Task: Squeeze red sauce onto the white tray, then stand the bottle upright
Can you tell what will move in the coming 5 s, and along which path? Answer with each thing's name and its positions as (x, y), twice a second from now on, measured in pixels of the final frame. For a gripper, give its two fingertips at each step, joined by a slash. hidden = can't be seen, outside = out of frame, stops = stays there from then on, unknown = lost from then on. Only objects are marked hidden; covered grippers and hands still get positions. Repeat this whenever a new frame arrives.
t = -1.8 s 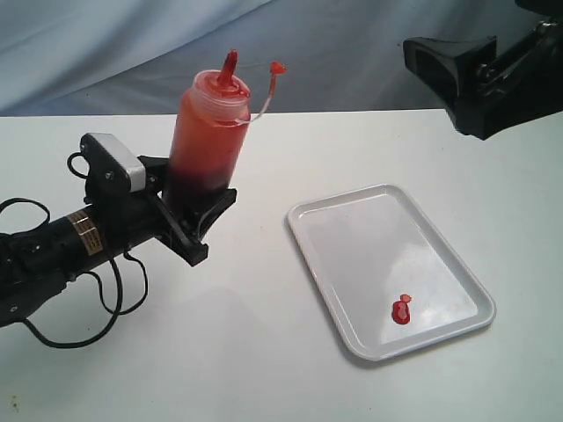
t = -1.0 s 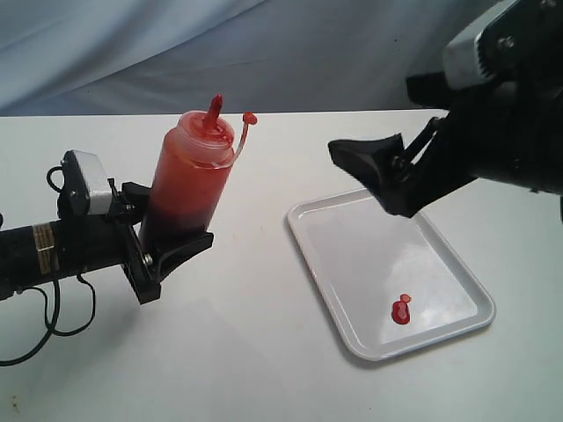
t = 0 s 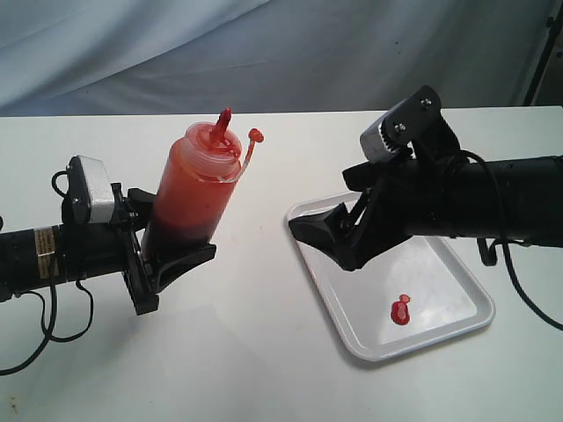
red sauce squeeze bottle: (191, 201) (191, 202) (191, 203) (192, 207) (193, 206) (191, 205) (186, 213) (168, 206) (148, 191) (147, 196) (148, 199)
robot's left gripper: (196, 208)/(215, 249) (197, 209)/(216, 250) (198, 210)/(216, 252) (199, 213)/(217, 256) (199, 211)/(217, 254) (199, 212)/(217, 254) (200, 225)/(218, 262) (192, 217)/(214, 250) (162, 203)/(192, 225) (165, 212)/(195, 233) (165, 213)/(194, 235)
robot's right gripper: (296, 230)/(343, 184) (290, 231)/(337, 185) (286, 233)/(332, 185) (284, 233)/(329, 186) (257, 288)/(293, 227) (214, 236)/(246, 190) (188, 223)/(213, 184) (171, 216)/(196, 178) (170, 208)/(179, 196) (176, 209)/(179, 205) (178, 227)/(182, 222)

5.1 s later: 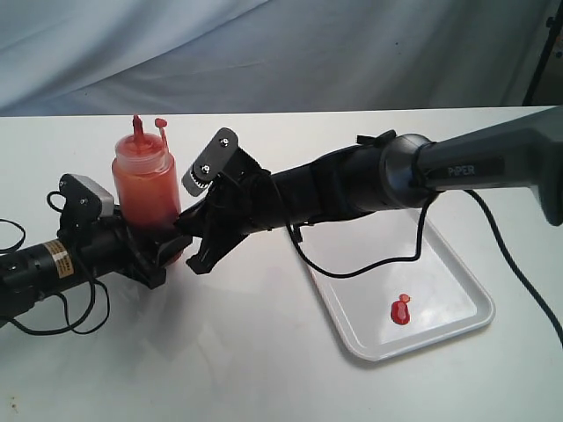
red sauce squeeze bottle: (149, 200) (158, 212) (159, 211) (160, 213) (160, 213) (161, 214) (161, 215) (161, 215) (161, 215) (160, 214) (153, 210)
robot's left gripper: (164, 214)/(194, 236) (171, 227)/(199, 252) (174, 224)/(201, 249) (173, 225)/(200, 251) (173, 226)/(200, 252) (172, 227)/(199, 253) (171, 229)/(199, 254) (168, 227)/(202, 259) (167, 226)/(203, 260) (161, 224)/(202, 263) (95, 212)/(142, 262)
robot's right gripper: (178, 228)/(182, 223) (158, 249)/(193, 199) (144, 227)/(173, 188) (145, 228)/(173, 189) (146, 229)/(174, 190) (146, 230)/(174, 192) (146, 231)/(175, 193) (148, 230)/(176, 193) (148, 230)/(176, 193) (148, 229)/(176, 193) (148, 225)/(176, 190)

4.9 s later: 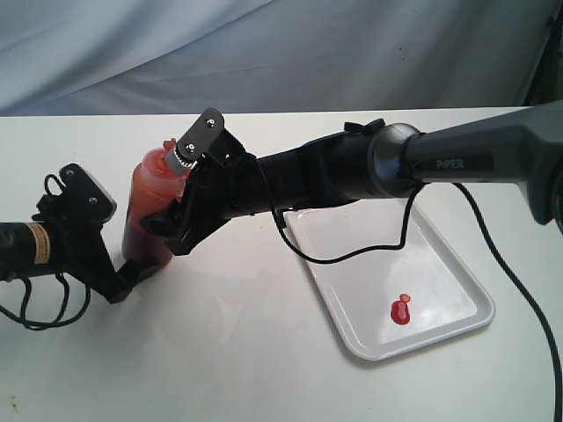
robot's left gripper: (110, 218)/(154, 268) (82, 211)/(132, 259) (37, 196)/(100, 229) (39, 193)/(102, 225) (39, 192)/(102, 225) (41, 190)/(104, 221) (36, 190)/(101, 222) outside/(55, 180) outside/(26, 123) outside/(54, 204) outside/(48, 198)
robot's right gripper: (147, 226)/(176, 191) (147, 227)/(174, 191) (148, 234)/(171, 195) (151, 233)/(172, 193) (154, 232)/(177, 191) (161, 240)/(196, 184) (272, 211)/(285, 186) (381, 145)/(381, 145) (431, 120)/(431, 120) stops

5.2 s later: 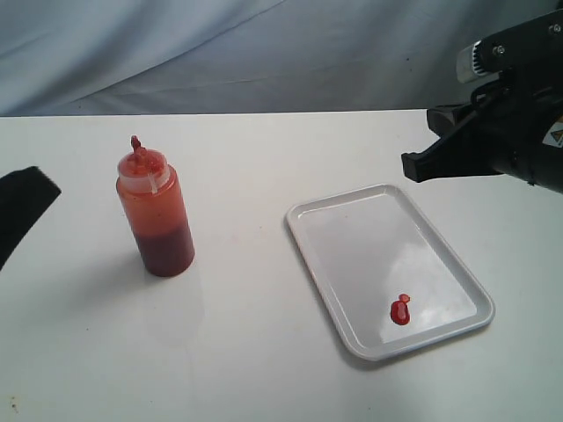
robot's left gripper: outside/(45, 169) (18, 136)/(18, 137) (19, 141)/(20, 141) outside outside outside outside outside outside stops

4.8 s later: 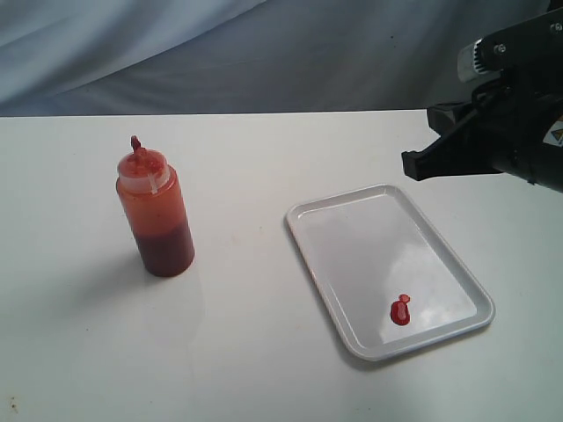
robot's right gripper: (433, 116)/(433, 116) (433, 116)/(433, 116) (433, 116)/(433, 116) (453, 80)/(453, 80) outside outside outside outside outside outside outside

